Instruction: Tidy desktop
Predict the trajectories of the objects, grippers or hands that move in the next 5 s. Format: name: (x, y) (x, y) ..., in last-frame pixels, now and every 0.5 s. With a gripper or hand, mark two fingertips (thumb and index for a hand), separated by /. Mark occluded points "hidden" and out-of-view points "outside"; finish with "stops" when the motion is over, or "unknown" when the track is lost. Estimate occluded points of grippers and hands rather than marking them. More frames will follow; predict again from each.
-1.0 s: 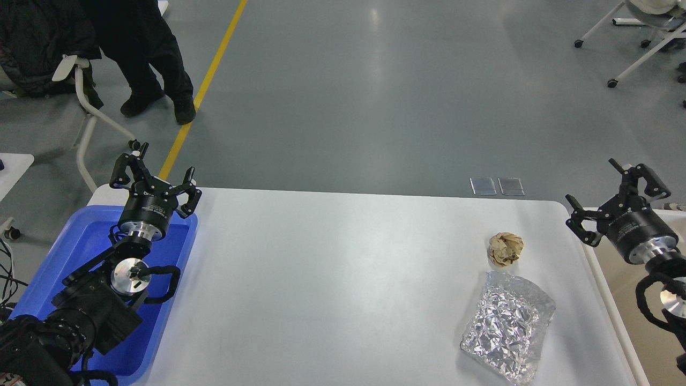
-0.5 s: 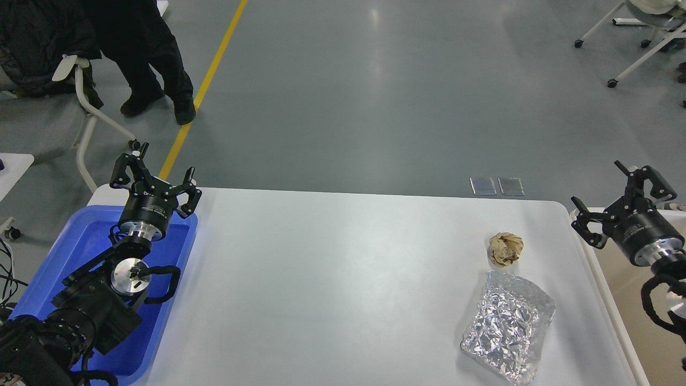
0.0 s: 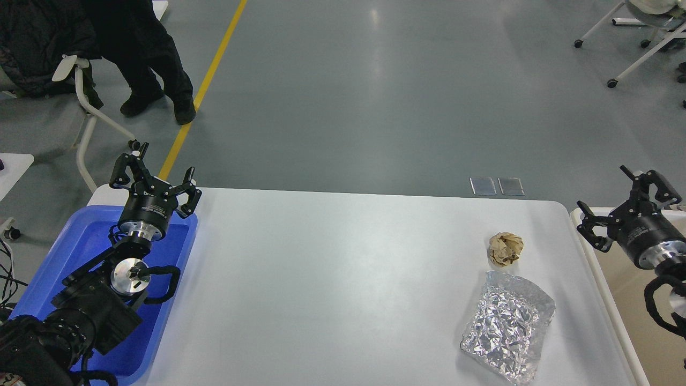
crumpled aluminum foil tray: (508, 327) (508, 327) (508, 327) (508, 327) (508, 327) (508, 327) (508, 327) (509, 328) (516, 332) (521, 321) (537, 283)
white-framed chair with black jacket: (56, 91) (56, 91) (56, 93) (42, 110) (28, 128) (20, 140) (21, 139) (35, 120) (53, 101) stops
human hand: outside (56, 7)/(63, 13) (54, 61)/(72, 63) (34, 94)/(54, 95) (14, 116)/(33, 117) (2, 131)/(19, 131) (4, 128)/(21, 129) (26, 105)/(45, 108) (58, 81)/(76, 83) stops
robot's right gripper: (629, 167)/(588, 198) (636, 159)/(594, 191) (678, 142)/(638, 180) (653, 187)/(670, 226) (584, 262)/(624, 277) (538, 311)/(576, 321) (519, 321)/(556, 332) (512, 326)/(541, 335) (528, 332)/(528, 332) (537, 318)/(537, 318) (550, 286)/(550, 286)

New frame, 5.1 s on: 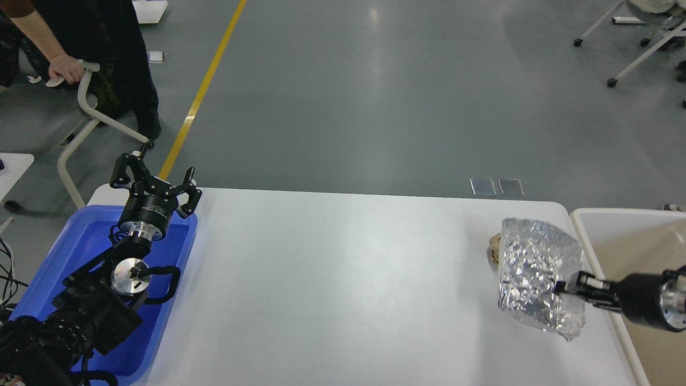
crumpled aluminum foil tray: (540, 277) (583, 145) (658, 104) (682, 141) (677, 224) (668, 282) hidden hidden hidden hidden hidden
white-framed chair with black jacket: (49, 101) (45, 104) (43, 105) (43, 105) (42, 106) (33, 110) (30, 111) stops
human hand: (54, 80)/(72, 83) (46, 85)/(64, 87) (43, 86)/(61, 89) (44, 87)/(62, 90) (41, 86)/(60, 90) (27, 89)/(45, 93) outside outside outside outside outside
robot's right gripper: (556, 270)/(556, 270) (588, 157)/(588, 157) outside outside outside outside outside outside outside (653, 96)/(644, 140) (649, 43)/(609, 86)

